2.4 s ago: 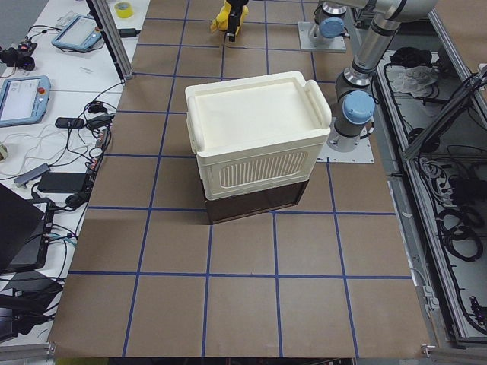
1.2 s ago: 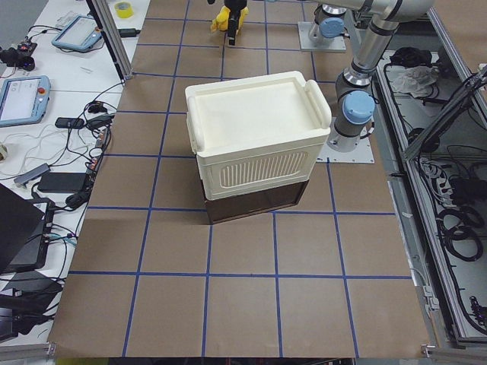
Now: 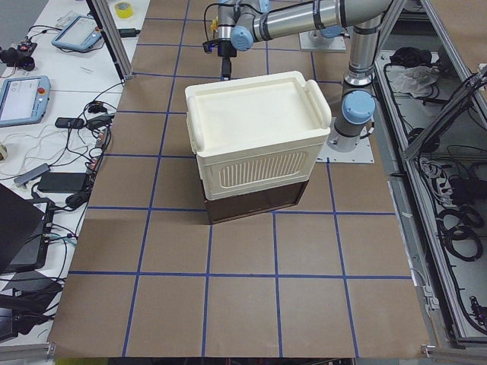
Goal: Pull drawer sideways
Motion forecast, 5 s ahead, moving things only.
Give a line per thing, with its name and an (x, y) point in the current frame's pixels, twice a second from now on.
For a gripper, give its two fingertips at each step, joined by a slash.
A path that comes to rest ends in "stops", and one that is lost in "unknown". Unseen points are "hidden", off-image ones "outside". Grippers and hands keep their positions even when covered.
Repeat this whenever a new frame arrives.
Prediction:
black robot gripper: (226, 82)/(226, 78) (227, 95)/(227, 91) (229, 106)/(229, 102) (229, 114)/(229, 111) (230, 123)/(230, 119) (230, 128)/(230, 124) stops

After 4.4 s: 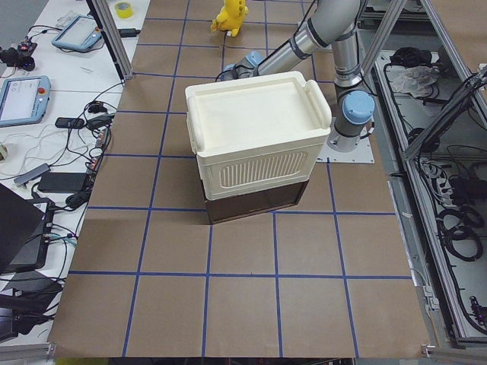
black robot gripper: (231, 132)/(231, 129) (231, 131)/(231, 128) (230, 131)/(230, 128) (230, 130)/(230, 127) (230, 130)/(230, 127) (229, 129)/(229, 126) (229, 126)/(229, 123) (227, 120)/(226, 117) (225, 113)/(224, 110) (224, 106)/(221, 103) (223, 98)/(221, 95)

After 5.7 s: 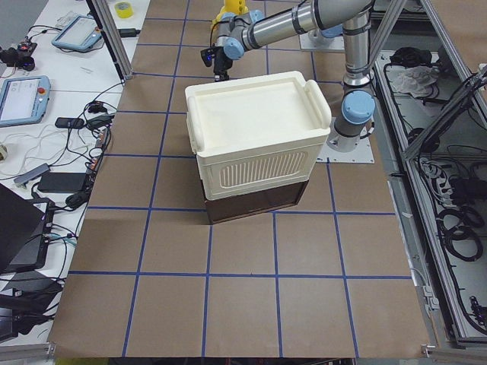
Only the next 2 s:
black robot gripper: (223, 88)/(220, 85) (227, 73)/(225, 69) (230, 57)/(230, 53) (232, 50)/(232, 46) (233, 51)/(233, 47)

